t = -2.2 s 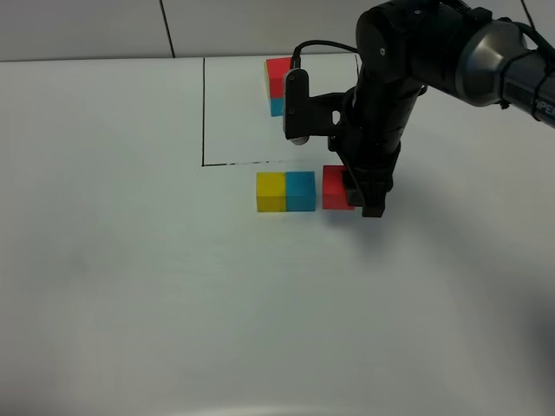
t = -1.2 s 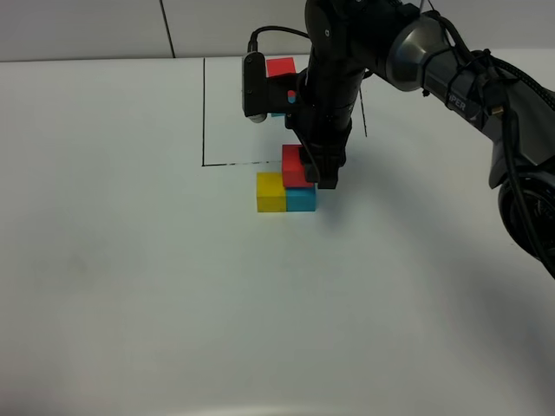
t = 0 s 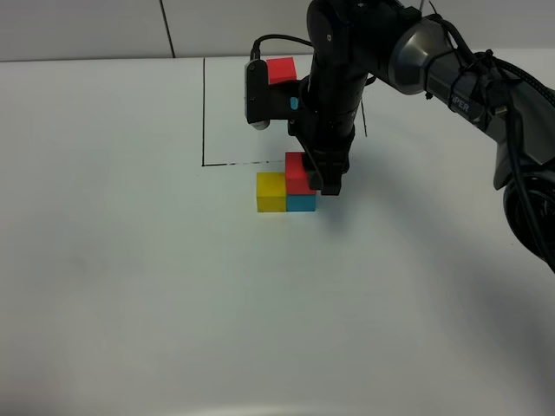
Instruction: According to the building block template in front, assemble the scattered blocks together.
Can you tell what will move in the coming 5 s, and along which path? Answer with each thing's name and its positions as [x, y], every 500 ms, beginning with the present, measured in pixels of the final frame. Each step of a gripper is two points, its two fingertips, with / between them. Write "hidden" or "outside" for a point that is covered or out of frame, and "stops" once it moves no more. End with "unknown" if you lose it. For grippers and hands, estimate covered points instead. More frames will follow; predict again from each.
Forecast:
black robot gripper: [315, 187]/[314, 164] [310, 192]/[309, 169] [310, 194]/[310, 172] [314, 193]/[313, 170] [314, 192]/[313, 169] [311, 191]/[311, 167] [312, 191]/[311, 165] [317, 194]/[314, 151] [326, 184]/[325, 142] [377, 228]/[378, 184] [417, 265]/[412, 222]

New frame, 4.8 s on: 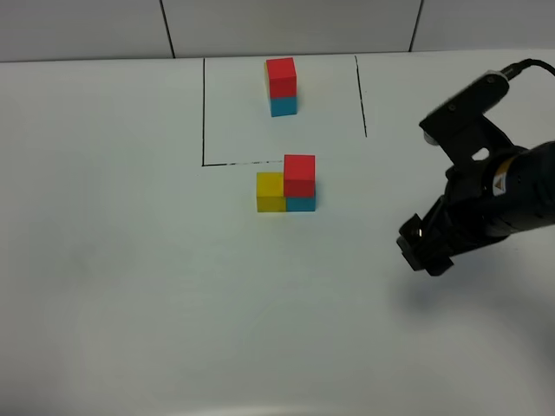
red cube: [299, 176] [299, 176] [299, 176] hidden hidden [299, 176] [297, 175] [293, 170] [289, 165] [278, 191] [278, 193]
blue cube: [300, 192] [300, 192] [300, 192] [300, 192] hidden hidden [299, 191] [294, 187] [290, 184] [278, 212] [281, 211]
black robot gripper: [416, 268]/[412, 224] [415, 258]/[408, 215] [342, 219]/[340, 175] [298, 199]/[300, 156] [300, 214]/[301, 165] [301, 222]/[302, 175] [300, 209]/[304, 185] [287, 200]/[305, 185] [274, 191]/[307, 186] [261, 218]/[297, 216] [255, 218]/[308, 211]

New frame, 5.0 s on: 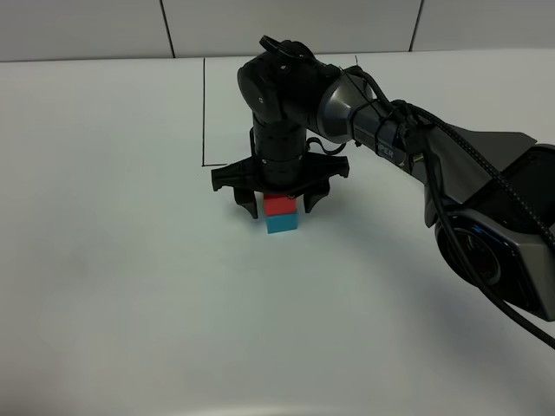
black robot gripper: [255, 218]/[308, 211] [241, 205]/[311, 192] [244, 171]/[322, 154] [306, 160]/[386, 141] [393, 154]/[474, 137] [473, 141]/[553, 126] outside outside outside outside outside

